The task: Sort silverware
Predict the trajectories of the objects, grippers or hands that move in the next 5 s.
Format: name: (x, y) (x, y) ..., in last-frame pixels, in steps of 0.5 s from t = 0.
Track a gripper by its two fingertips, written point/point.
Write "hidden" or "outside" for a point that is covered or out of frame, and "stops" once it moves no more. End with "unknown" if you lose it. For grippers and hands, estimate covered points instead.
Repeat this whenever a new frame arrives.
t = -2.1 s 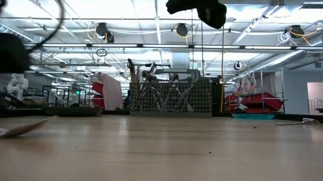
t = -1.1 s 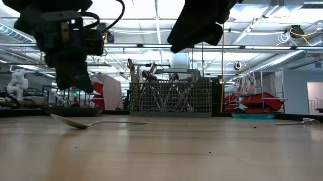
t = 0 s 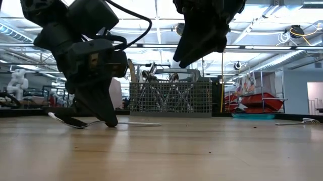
metal spoon: (101, 122) (130, 61) hidden hidden hidden hidden hidden (183, 5) (184, 49) (175, 62) (166, 75)
robot's left gripper: (101, 137)/(101, 137) (149, 63)/(149, 63) outside outside outside outside outside (153, 1)/outside (147, 20)/(149, 16) (144, 26)/(146, 22) (144, 28)/(146, 24)
robot's right gripper: (173, 58)/(179, 64) (183, 25)/(188, 29) (176, 1)/(182, 7) outside outside outside outside outside (194, 37)/(194, 37) (181, 55)/(181, 55) (174, 68)/(174, 68)

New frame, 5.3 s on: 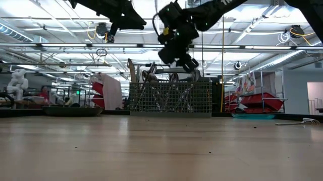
metal spoon: (160, 82) (153, 85) (147, 87) stops
metal fork: (299, 122) (299, 122) (299, 122) (299, 122) (299, 122) (298, 122) (292, 121) (256, 120) (208, 119) (204, 119) (204, 119)
robot's left gripper: (144, 28)/(146, 24) (146, 17)/(147, 12) outside (148, 6)/outside (148, 8)/(147, 2) (148, 11)/(147, 4) (148, 16)/(147, 10) (148, 16)/(147, 10) (148, 17)/(148, 11) (146, 26)/(146, 22) (142, 34)/(143, 30)
robot's right gripper: (176, 66)/(172, 61) (201, 15)/(205, 9) (271, 70)/(272, 70) (312, 108)/(306, 102) (312, 118)/(309, 112) outside (293, 122)/(309, 117) (267, 122)/(282, 122) (208, 112)/(217, 117) (208, 93)/(206, 90) (220, 101)/(215, 100)

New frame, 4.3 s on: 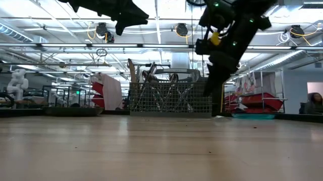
metal fork: (204, 119) (204, 119) (204, 119) (202, 112) (195, 67) (193, 56) (189, 72) (185, 85) (183, 95) stops
robot's left gripper: (147, 22)/(148, 17) (142, 33)/(143, 29) (142, 35)/(143, 31) (142, 35)/(143, 31) (142, 34)/(143, 30) (142, 34)/(143, 30) (142, 34)/(143, 30) (142, 35)/(143, 30) (144, 16)/(145, 11) outside outside
robot's right gripper: (202, 95)/(204, 96) (220, 99)/(216, 97) (224, 115)/(217, 114) (223, 124)/(223, 123) (209, 59)/(209, 59) (200, 45)/(200, 45) (193, 62)/(193, 62) (189, 70)/(188, 69) (187, 56)/(184, 52) outside outside

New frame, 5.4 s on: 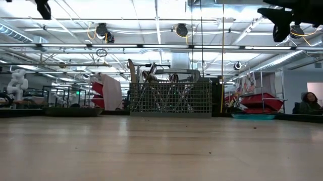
robot's left gripper: outside outside (81, 22)/(76, 14) (86, 40)/(82, 33) (90, 48)/(89, 43) stops
robot's right gripper: outside/(257, 8) (262, 6)/(255, 15) (257, 24)/(251, 32) stops

